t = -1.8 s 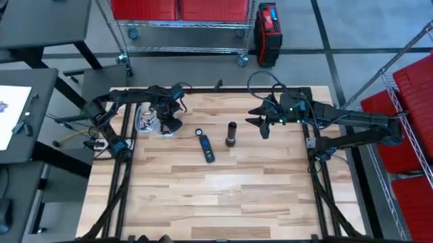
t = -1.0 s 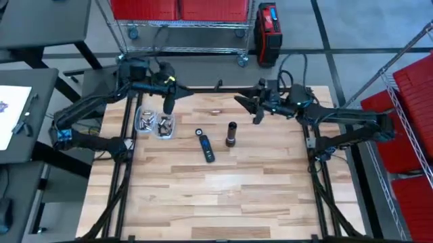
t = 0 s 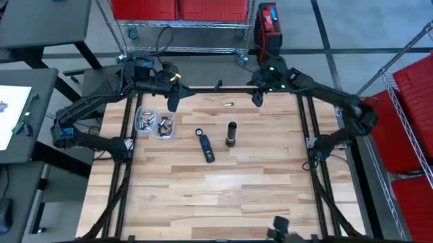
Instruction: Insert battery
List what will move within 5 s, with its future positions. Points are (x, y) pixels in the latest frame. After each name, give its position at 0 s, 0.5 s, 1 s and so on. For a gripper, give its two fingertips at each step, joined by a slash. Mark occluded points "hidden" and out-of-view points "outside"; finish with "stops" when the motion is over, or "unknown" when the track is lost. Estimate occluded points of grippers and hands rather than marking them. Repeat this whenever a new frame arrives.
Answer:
small silver battery: (229, 105) (229, 105) (229, 106) (229, 106) (230, 107) (230, 107) (232, 106) (234, 98) (235, 86) (233, 86) (229, 86)
left gripper: (196, 93)/(195, 92) (195, 95)/(194, 93) (194, 97)/(193, 95) (193, 98)/(192, 97) (193, 98)/(192, 97) (193, 99)/(192, 97) (193, 99)/(192, 97) (194, 97)/(193, 95) (199, 92)/(198, 90) (218, 91)/(214, 84) (228, 93)/(225, 83)
right gripper: (246, 91)/(247, 84) (236, 98)/(238, 91) (230, 104)/(231, 96) (230, 106)/(230, 99) (230, 108)/(230, 102) (231, 109)/(230, 105) (233, 107)/(232, 104) (236, 100)/(235, 97) (236, 88)/(236, 85) (234, 89)/(234, 85) (229, 91)/(230, 86)

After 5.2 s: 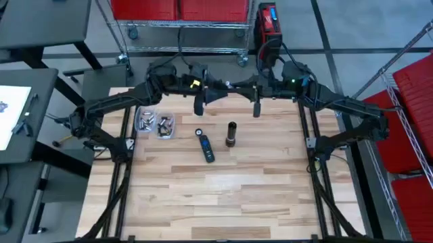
small silver battery: (228, 85) (227, 86) (225, 86) (226, 85) (226, 86) (226, 86) (227, 89) (232, 103) (236, 117) (238, 122) (239, 122)
left gripper: (228, 95)/(226, 84) (228, 92)/(226, 84) (228, 90)/(227, 83) (228, 90)/(227, 82) (228, 89)/(228, 83) (228, 88)/(228, 85) (230, 91)/(230, 88) (234, 105)/(234, 102) (239, 119)/(239, 116) (241, 125)/(241, 121) (241, 124)/(241, 121)
right gripper: (227, 90)/(229, 84) (226, 90)/(229, 85) (225, 90)/(228, 85) (226, 90)/(228, 85) (225, 91)/(227, 86) (226, 93)/(228, 87) (231, 98)/(232, 89) (243, 103)/(244, 94) (254, 108)/(256, 100) (258, 110)/(260, 102) (257, 110)/(258, 103)

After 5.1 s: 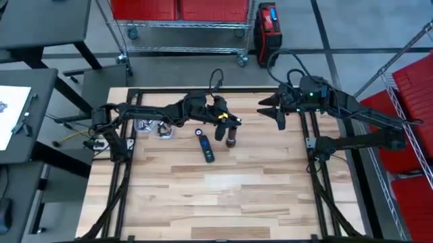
right gripper: (256, 110)/(258, 103) (256, 111)/(258, 104) (256, 111)/(258, 104) (254, 114)/(256, 108) (252, 117)/(253, 111) (250, 120)/(251, 115) (244, 121)/(245, 118) (239, 120)/(239, 119) (237, 123)/(237, 121) stops

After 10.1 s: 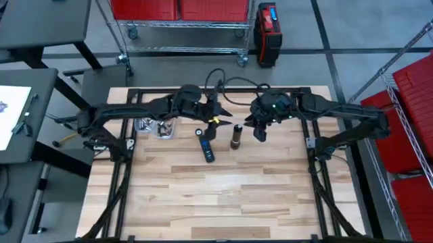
black flashlight body: (236, 137) (236, 138) (236, 138) (236, 139) (235, 141) (234, 142) (234, 143) stops
left gripper: (233, 124)/(233, 115) (229, 124)/(229, 116) (224, 124)/(224, 117) stops
right gripper: (243, 124)/(244, 119) (240, 126)/(240, 122) (237, 128)/(236, 124) (235, 129)/(234, 126) (235, 131)/(235, 126) (235, 132)/(236, 126) (233, 131)/(234, 126) (233, 134)/(234, 129) (232, 137)/(233, 132) stops

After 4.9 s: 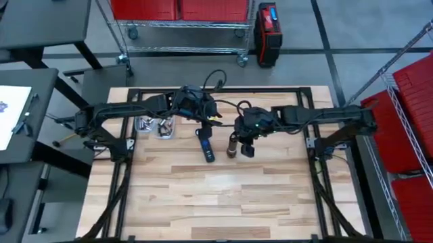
black flashlight body: (232, 146) (232, 146) (232, 146) (232, 146) (232, 146) (231, 146) (229, 130) (228, 121) stops
left gripper: (223, 124)/(222, 117) (221, 124)/(221, 117) (216, 126)/(215, 119) (215, 126)/(214, 119) (215, 126)/(214, 119) (212, 127)/(210, 121) (209, 126)/(208, 120) (208, 126)/(207, 119) (208, 126)/(207, 119) (198, 123)/(202, 118) (177, 119)/(189, 110)
right gripper: (231, 139)/(232, 134) (239, 137)/(238, 127) (253, 134)/(256, 124) (245, 151)/(245, 142) (233, 153)/(235, 140) (227, 151)/(227, 142) (224, 134)/(227, 127) (222, 124)/(227, 115) (224, 126)/(229, 108) (231, 113)/(240, 94) (243, 97)/(255, 83)

